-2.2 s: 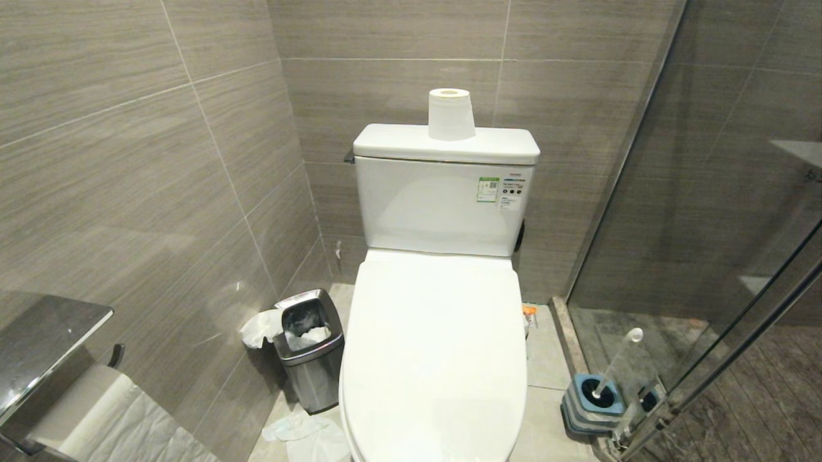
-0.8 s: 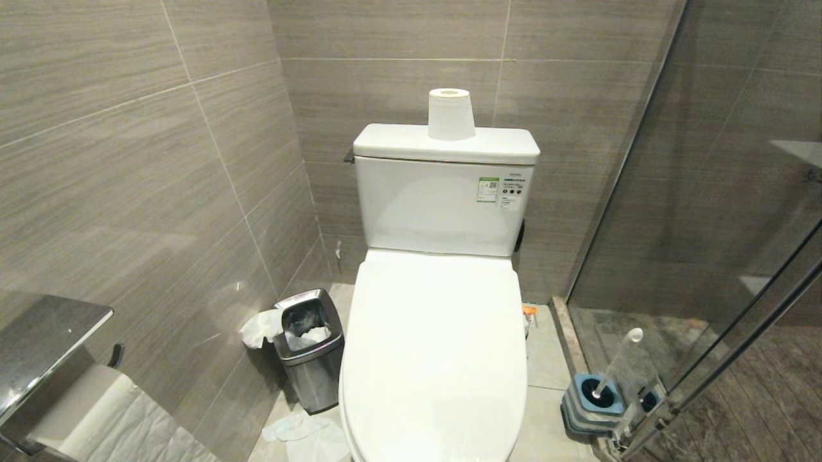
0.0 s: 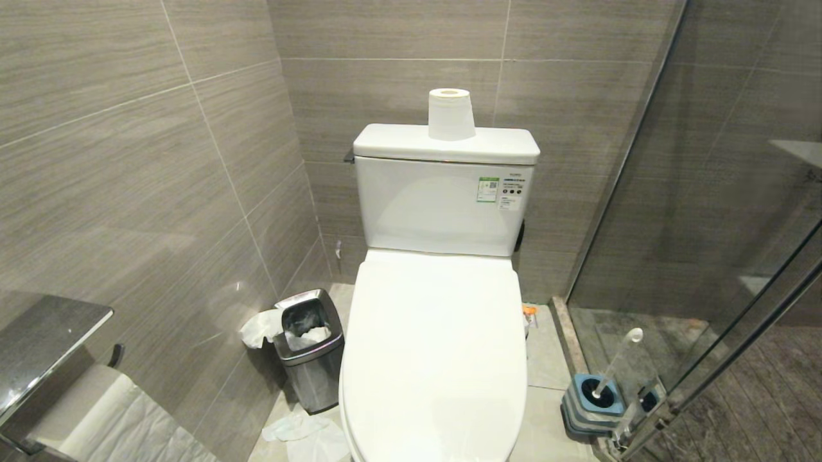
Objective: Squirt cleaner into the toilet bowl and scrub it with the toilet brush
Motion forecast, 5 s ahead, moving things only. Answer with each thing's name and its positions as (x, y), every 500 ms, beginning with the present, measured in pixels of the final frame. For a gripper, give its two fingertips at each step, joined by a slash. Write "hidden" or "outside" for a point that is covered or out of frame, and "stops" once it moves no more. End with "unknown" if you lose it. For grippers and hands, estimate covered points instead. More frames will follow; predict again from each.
robot's left gripper: outside outside outside outside outside outside outside outside (63, 200)/(65, 200) (178, 181)/(180, 182) (222, 203)/(224, 203)

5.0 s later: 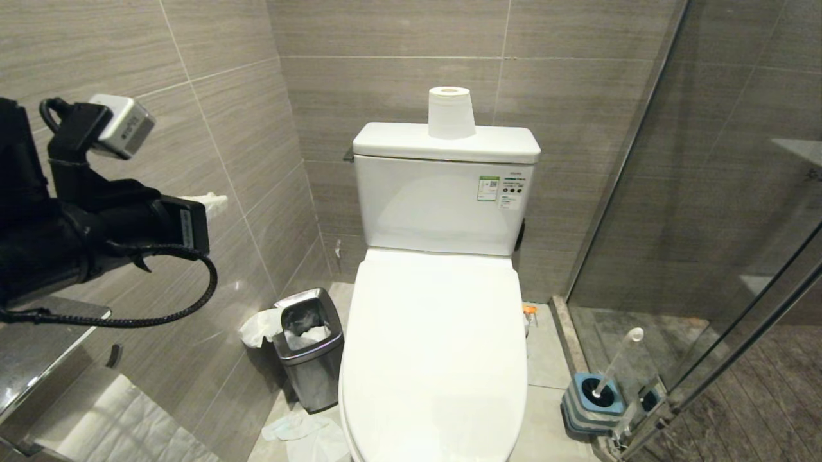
robot's left gripper: (222, 203)/(224, 203) (253, 252)/(255, 252) (274, 292)/(275, 293) (276, 319)/(278, 319) (286, 321)/(287, 321) (291, 324)/(292, 325) (299, 341)/(300, 342) (317, 339)/(318, 339) (322, 329)/(322, 329) (328, 329)/(328, 329) (321, 316)/(321, 315)

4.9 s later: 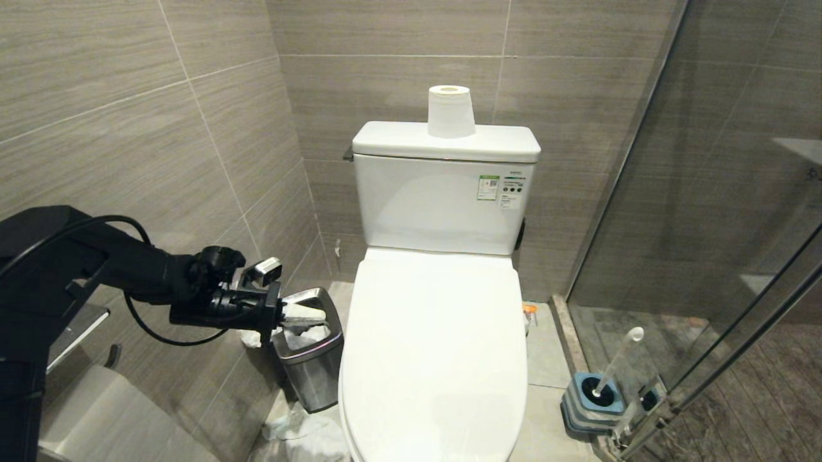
robot's left gripper: (323, 320)/(323, 319) (313, 320)/(313, 319) (321, 329)/(321, 328) (316, 327)/(316, 326) (315, 333)/(316, 331) (317, 342)/(318, 323) (318, 352)/(320, 329) (312, 353)/(318, 338) (310, 358)/(317, 341) (309, 351)/(315, 336) (301, 341)/(304, 327)

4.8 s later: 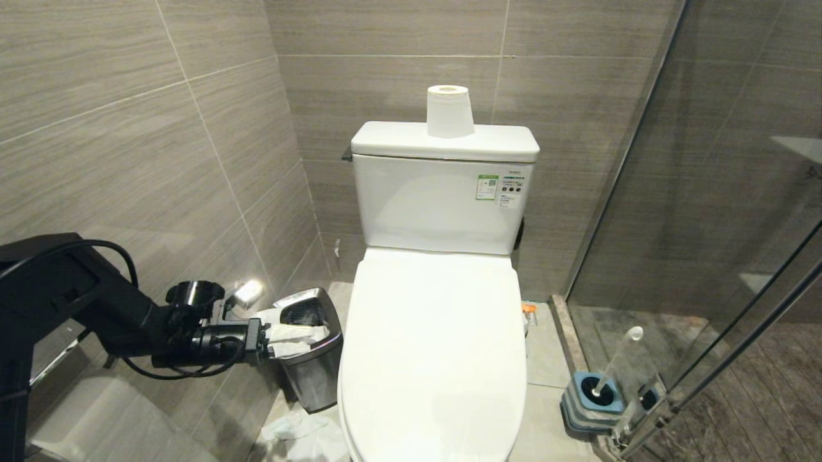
white toilet lid with seat: (434, 366) (434, 366) (434, 366) (434, 364) (436, 358) (437, 351) stops
robot's left gripper: (304, 348)/(309, 333) (299, 339)/(302, 324) (299, 351)/(306, 342) (299, 362)/(306, 353) (305, 363)/(312, 354) (308, 364)/(315, 354) (303, 370)/(310, 356) (310, 378)/(313, 364) (322, 390)/(328, 380) (327, 394)/(334, 385) (329, 396)/(338, 389)

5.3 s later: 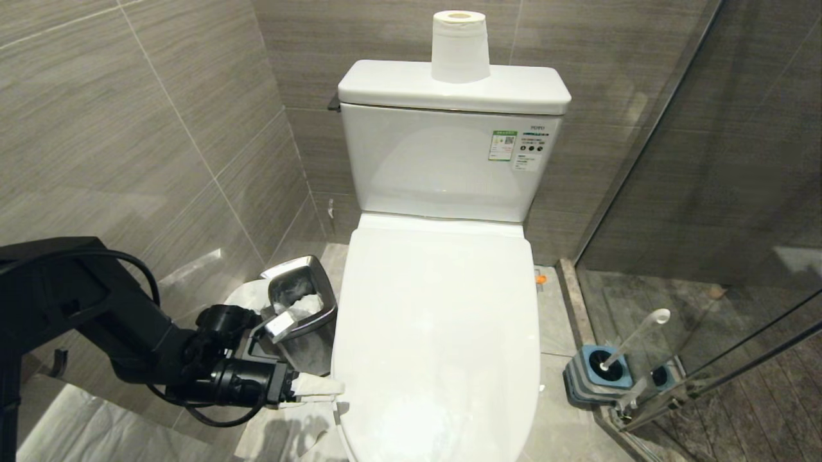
robot's left gripper: (331, 397)/(341, 391) (333, 394)/(347, 392) (338, 397)/(353, 396) (345, 399)/(360, 396) (352, 401)/(364, 396) (356, 403)/(367, 400) (360, 404)/(371, 403) (364, 397)/(375, 396) (366, 391)/(376, 390) (362, 369)/(372, 364) (359, 354)/(368, 346)

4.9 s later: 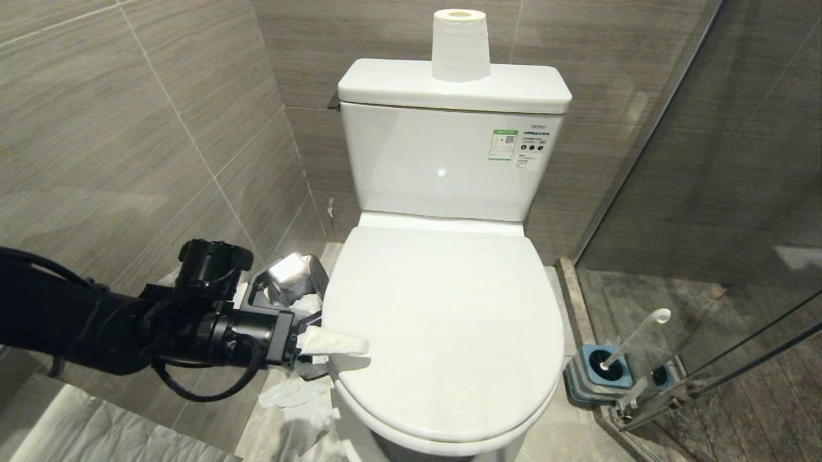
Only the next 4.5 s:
white toilet lid with seat: (443, 336) (444, 326) (446, 310) (447, 296) (447, 283) (448, 266) (449, 247) (451, 224) (453, 200) (454, 183)
robot's left gripper: (359, 356)/(368, 348) (363, 348)/(371, 339) (370, 331)/(376, 311) (382, 328)/(390, 310) (380, 320)/(387, 297) (385, 300)/(392, 271) (388, 259)/(395, 216) (390, 225)/(394, 166) (393, 195)/(400, 133) (401, 166)/(416, 95)

